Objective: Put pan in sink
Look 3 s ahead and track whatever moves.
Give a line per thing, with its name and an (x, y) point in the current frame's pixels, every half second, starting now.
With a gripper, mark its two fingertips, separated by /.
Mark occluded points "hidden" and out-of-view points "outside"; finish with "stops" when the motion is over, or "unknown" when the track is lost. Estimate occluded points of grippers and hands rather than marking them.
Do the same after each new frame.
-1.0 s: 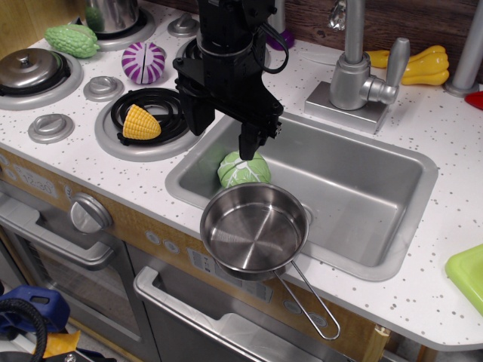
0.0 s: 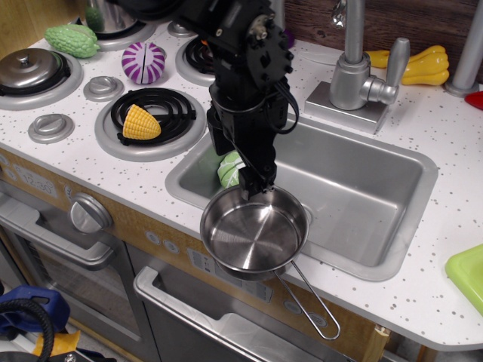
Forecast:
small steel pan: (256, 233) (256, 233) (256, 233) (258, 234) (266, 213) (268, 187) (269, 161)
black gripper: (223, 153)/(247, 198) (242, 160)/(260, 203) (253, 175)/(265, 215) (256, 200)/(260, 216) (249, 187)/(252, 197) (250, 160)/(253, 169) (251, 132)/(254, 140)

